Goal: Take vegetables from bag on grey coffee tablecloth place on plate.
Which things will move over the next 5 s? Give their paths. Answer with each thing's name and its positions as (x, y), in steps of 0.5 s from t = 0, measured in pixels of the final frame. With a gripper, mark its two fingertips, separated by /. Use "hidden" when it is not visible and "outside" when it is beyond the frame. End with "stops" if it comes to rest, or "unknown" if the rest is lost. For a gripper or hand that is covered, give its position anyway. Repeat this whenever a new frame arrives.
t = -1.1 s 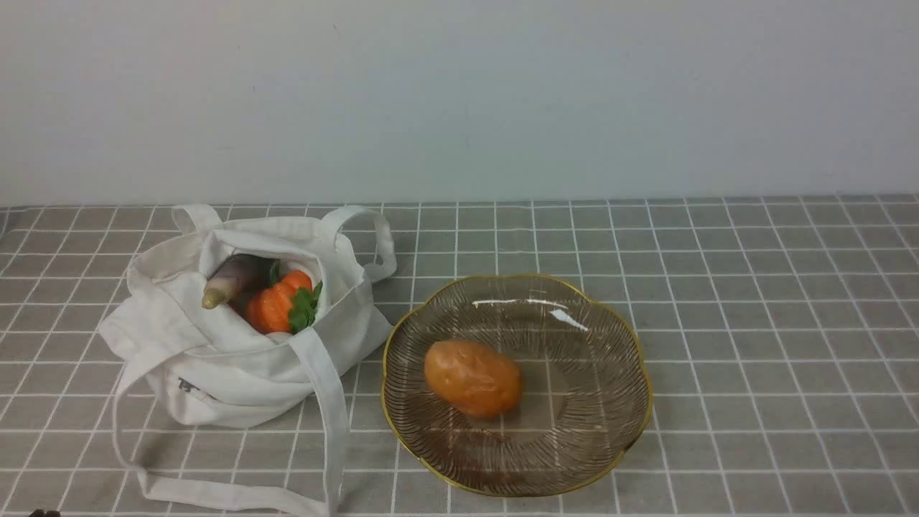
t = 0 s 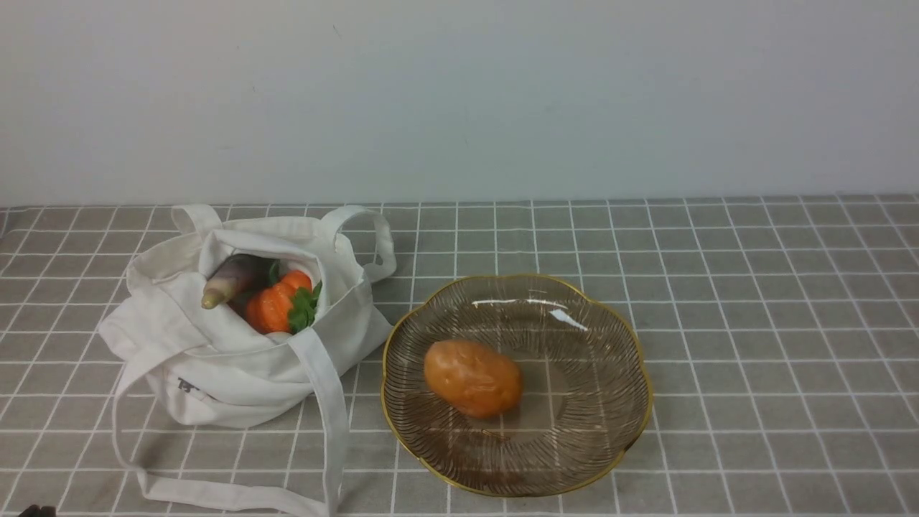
purple eggplant: (251, 277) (251, 277) (251, 277) (251, 277) (251, 277) (243, 272) (229, 264) (289, 261) (537, 351) (557, 419) (564, 427)
robot's left gripper: outside outside (54, 275)/(54, 275) (160, 262)/(161, 262) (185, 269)/(228, 277) (213, 294)/(246, 298) (197, 273)/(225, 276) (238, 263)/(265, 266) (503, 361)/(526, 377) (511, 358)/(565, 393) (428, 105)/(428, 106)

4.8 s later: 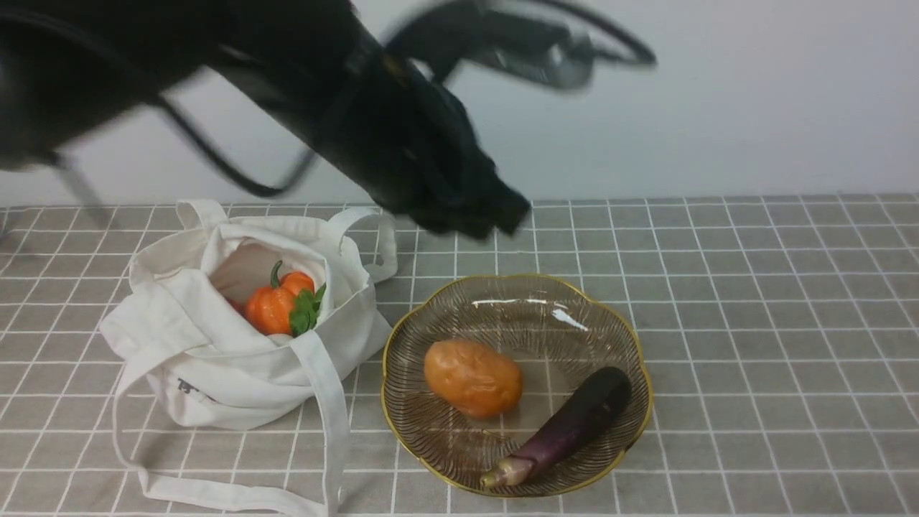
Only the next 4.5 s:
robot's left gripper: (482, 220)/(491, 225) (242, 82)/(242, 82) (35, 313)/(35, 313) (69, 375)/(69, 375) (49, 477)/(49, 477) outside stops

